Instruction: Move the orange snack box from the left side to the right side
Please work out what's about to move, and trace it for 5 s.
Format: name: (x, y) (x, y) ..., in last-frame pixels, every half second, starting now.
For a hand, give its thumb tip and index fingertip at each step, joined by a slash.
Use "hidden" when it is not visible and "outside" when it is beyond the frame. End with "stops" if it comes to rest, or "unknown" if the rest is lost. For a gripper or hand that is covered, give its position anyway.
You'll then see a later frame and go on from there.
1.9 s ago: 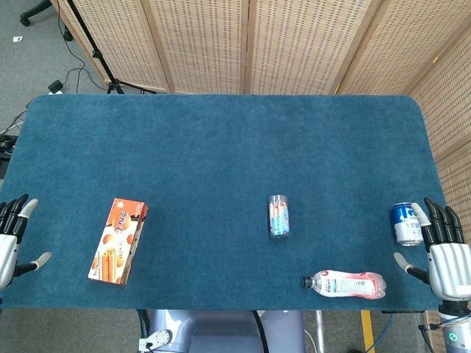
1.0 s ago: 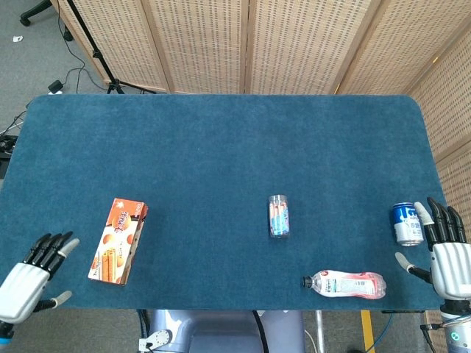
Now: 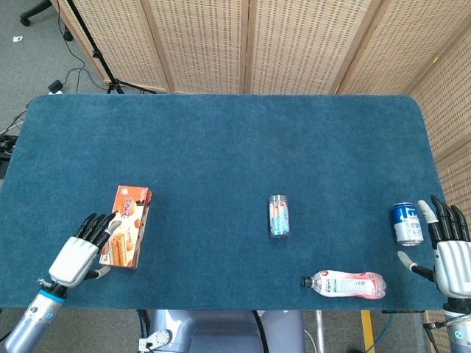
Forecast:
orange snack box: (126, 227) (142, 186) (147, 168) (147, 168) (147, 168) (147, 168) (161, 169) (189, 167) (218, 166) (236, 167) (246, 168)
left robot hand: (110, 268)/(120, 222) (132, 223)/(140, 177) (140, 202)/(147, 157) (113, 205)/(104, 154) (90, 178)/(98, 150) (102, 171)/(115, 150) (132, 174)/(144, 154) (166, 175)/(178, 155) (195, 174)/(207, 154) (215, 172)/(227, 152) (222, 165)/(235, 143)
right robot hand: (399, 252)/(419, 201) (398, 250)/(418, 199) (402, 248)/(422, 197) (396, 252)/(414, 201) (393, 251)/(410, 200) (395, 249)/(413, 198) (398, 248)/(418, 196) (401, 247)/(422, 195) (404, 246)/(425, 195) (407, 245)/(429, 194) (408, 245)/(431, 194)

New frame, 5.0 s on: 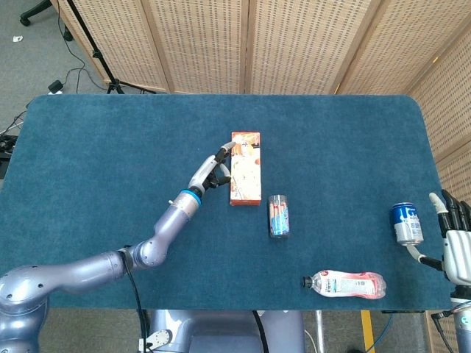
orange snack box: (246, 168) (246, 168) (246, 168) (246, 168) (246, 168) (246, 168) (246, 168) (244, 155) (243, 146) stops
left robot hand: (222, 165)/(235, 143) (169, 162)/(161, 118) (85, 209)/(66, 152) (62, 229)/(38, 172) (53, 235)/(29, 178) (51, 234)/(27, 178) (52, 232)/(27, 176) (51, 231)/(26, 175) stops
right robot hand: (408, 245)/(431, 194) (396, 247)/(414, 195) (377, 232)/(379, 177) (307, 231)/(284, 180) (241, 216)/(208, 174) (232, 214)/(202, 174) (239, 198)/(216, 165) (244, 179)/(222, 144) (241, 163)/(222, 131) (227, 157)/(210, 136) (217, 168)/(203, 154)

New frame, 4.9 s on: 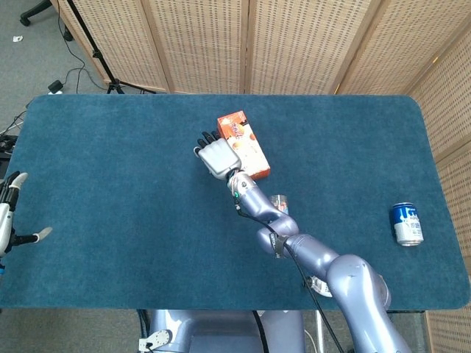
orange snack box: (244, 146) (257, 145) (277, 149) (305, 158) (324, 165) (329, 168) (329, 168) (329, 168) (331, 173) (335, 180) (338, 190)
left robot hand: (51, 228)/(27, 174) (54, 229)/(30, 174) (58, 231)/(36, 176) (62, 232)/(42, 177) (63, 233)/(43, 177) (63, 233)/(43, 177) (63, 230)/(43, 176) (63, 229)/(44, 175) (66, 231)/(48, 176) (68, 233)/(52, 178) (69, 235)/(54, 180)
right robot hand: (212, 168)/(197, 154) (236, 165)/(226, 152) (265, 161)/(256, 149) (295, 162)/(286, 151) (311, 171)/(303, 158) (305, 176)/(296, 163) (310, 145)/(302, 125) (311, 141)/(305, 123) (314, 149)/(309, 136) (321, 155)/(314, 144) (326, 163)/(317, 153)

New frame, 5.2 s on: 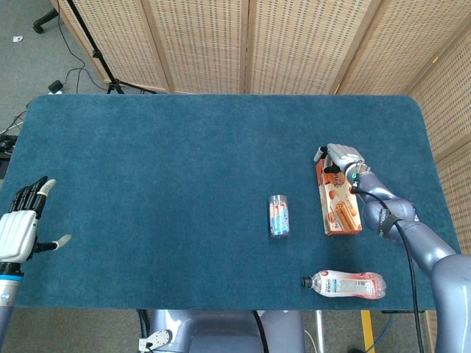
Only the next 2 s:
orange snack box: (339, 196) (340, 204) (344, 223) stops
left robot hand: (70, 236)/(54, 180) (71, 237)/(57, 182) (71, 238)/(57, 182) (71, 240)/(57, 184) (64, 244)/(48, 189)
right robot hand: (325, 169)/(315, 160) (329, 178)/(318, 167) (333, 196)/(322, 184) (328, 183)/(318, 156) (356, 207)/(355, 159)

